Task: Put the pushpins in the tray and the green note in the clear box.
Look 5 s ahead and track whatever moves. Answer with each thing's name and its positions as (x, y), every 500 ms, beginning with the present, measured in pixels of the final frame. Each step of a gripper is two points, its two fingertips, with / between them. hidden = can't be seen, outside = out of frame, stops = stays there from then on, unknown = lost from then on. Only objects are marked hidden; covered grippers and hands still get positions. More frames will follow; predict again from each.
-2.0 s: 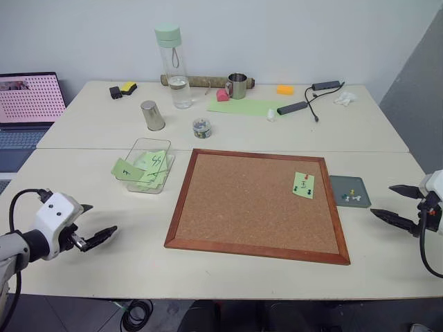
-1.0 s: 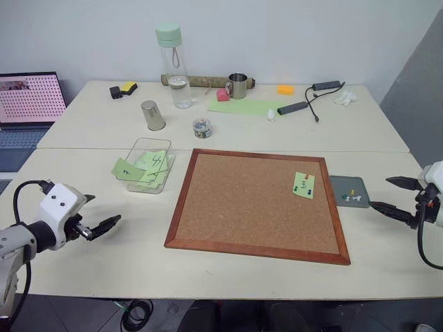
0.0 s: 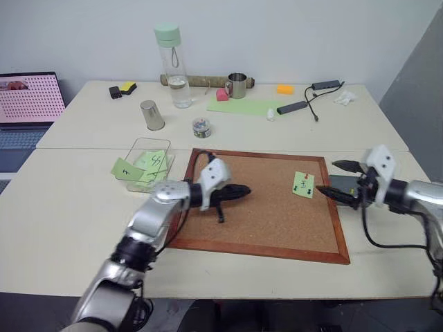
red pushpin: (307, 176) (307, 176) (307, 173) (309, 169) (309, 167) (344, 177) (342, 187) (345, 190) hidden hidden hidden
blue pushpin: (309, 192) (309, 192) (309, 192) (309, 192) (309, 192) (309, 192) (309, 192) (309, 192) (309, 191) (308, 190) (321, 177)
left gripper: (251, 191)/(249, 188) (266, 192)/(264, 190) stops
right gripper: (316, 187)/(332, 163) (300, 181)/(318, 166) (303, 176)/(314, 166) (306, 170)/(311, 164) (307, 166)/(309, 164) (343, 177)/(344, 174) (345, 187)/(357, 180) (314, 192)/(326, 180) (303, 193)/(310, 185) (306, 189)/(307, 187) (319, 176)/(320, 174)

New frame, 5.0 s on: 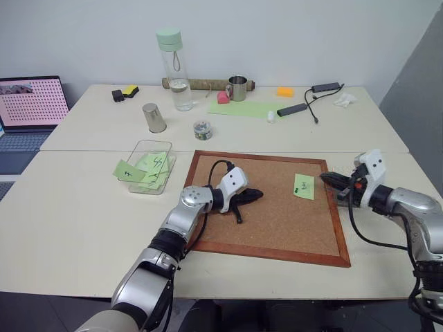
blue pushpin: (321, 177) (343, 188) hidden hidden hidden hidden hidden hidden hidden hidden hidden
green pushpin: (296, 188) (296, 188) (296, 188) (295, 188) (295, 185) (296, 178) (289, 172) (279, 178) (275, 181) (275, 181) (294, 182)
green note: (304, 187) (304, 187) (304, 187) (304, 186) (304, 182) (306, 173) (299, 163) (286, 163) (282, 165) (281, 167) (273, 168)
left gripper: (264, 194)/(262, 191) (264, 194)/(262, 191) (263, 194)/(261, 191) (262, 194)/(260, 191) (258, 190)/(256, 188) (248, 182)/(244, 179) (253, 176)/(244, 172) (282, 164)/(276, 163) (284, 163)/(281, 163) (282, 167)/(280, 165) (274, 168)/(272, 166)
right gripper: (319, 176)/(320, 174) (342, 187)/(352, 183) (305, 191)/(319, 179) (290, 190)/(300, 179) (291, 186)/(295, 182) (293, 179)/(295, 176) (287, 174)/(287, 171) (276, 181)/(276, 178) (271, 183)/(272, 181) (271, 183)/(272, 181) (291, 183)/(294, 179)

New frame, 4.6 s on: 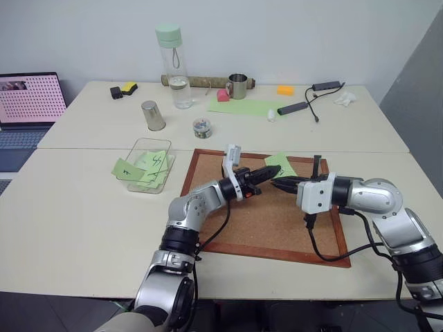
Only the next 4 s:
green pushpin: (274, 181) (299, 182) (324, 184) (344, 185) hidden (345, 185) hidden hidden hidden
green note: (281, 167) (271, 168) (261, 169) (251, 170) (228, 162) (169, 144) (147, 153) (143, 163) (141, 169)
left gripper: (281, 167)/(279, 166) (272, 168)/(270, 166) (263, 168)/(262, 166) (254, 168)/(252, 166) (230, 161)/(229, 160) (171, 143)/(169, 141) (149, 145)/(144, 141) (153, 152)/(134, 142) (146, 167)/(120, 147)
right gripper: (270, 182)/(271, 180) (296, 183)/(299, 179) (321, 184)/(327, 179) (339, 184)/(350, 175) (317, 179)/(337, 155) (269, 174)/(276, 135) (264, 182)/(270, 143) (269, 181)/(276, 145) (286, 182)/(296, 149)

